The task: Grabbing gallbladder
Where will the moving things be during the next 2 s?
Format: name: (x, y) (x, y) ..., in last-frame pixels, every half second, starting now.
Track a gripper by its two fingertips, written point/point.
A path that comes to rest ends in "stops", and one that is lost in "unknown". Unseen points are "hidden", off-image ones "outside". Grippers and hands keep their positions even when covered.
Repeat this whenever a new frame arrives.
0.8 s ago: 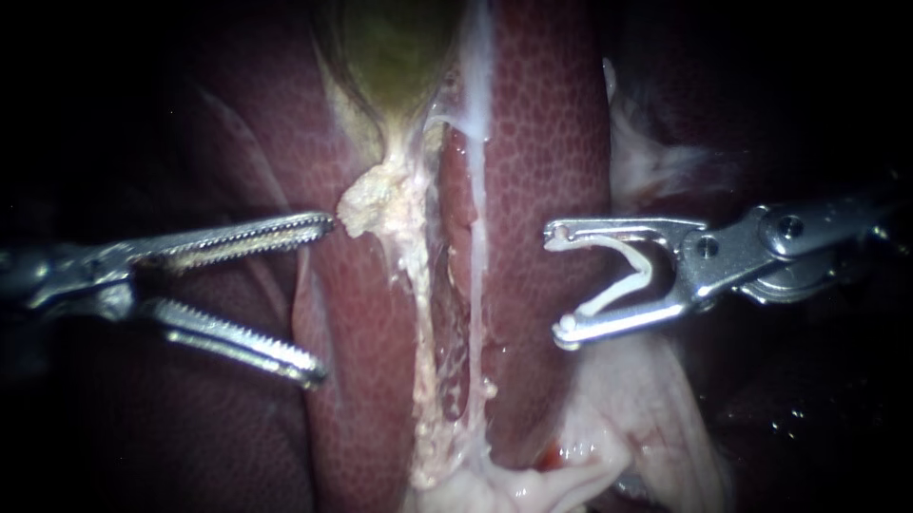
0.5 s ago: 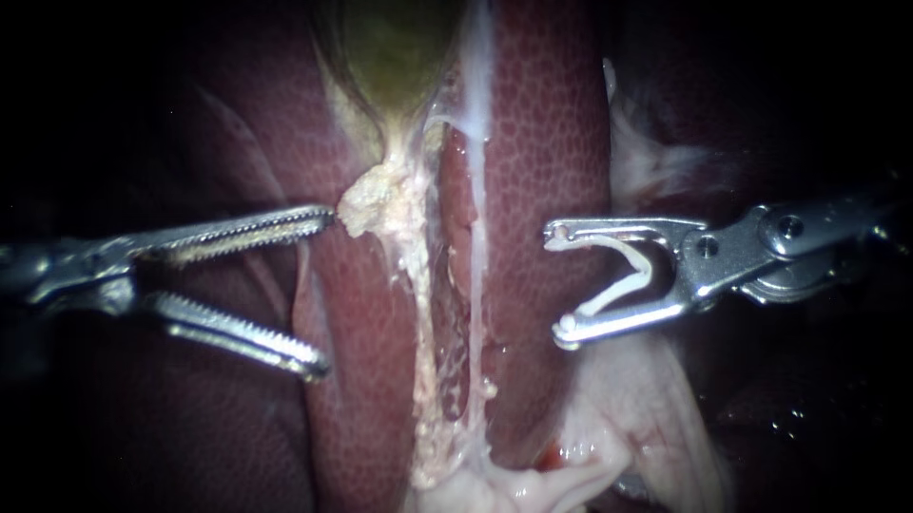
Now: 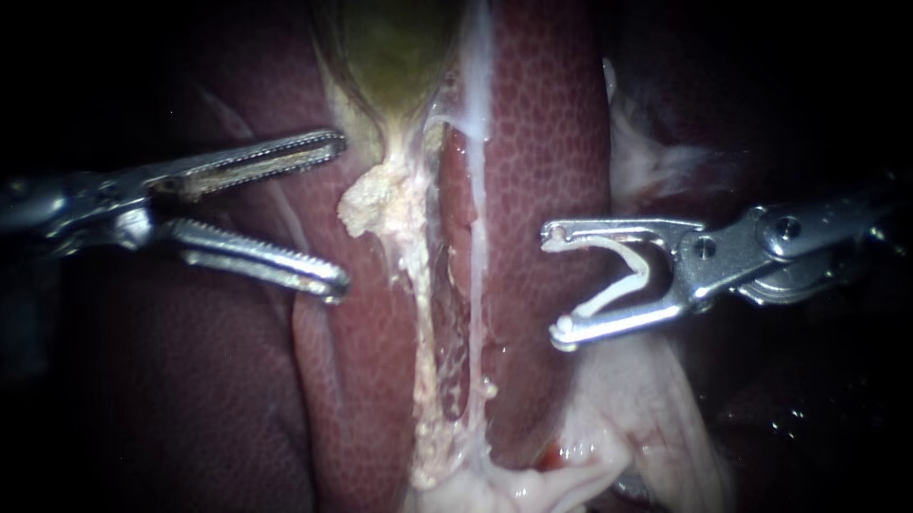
green gallbladder: (394, 83) (397, 80) (398, 77) (394, 71) (382, 63)
left gripper: (342, 141)/(347, 289) (394, 162)/(407, 256) (402, 187)/(404, 201) (358, 160)/(359, 172) (301, 128)/(302, 141)

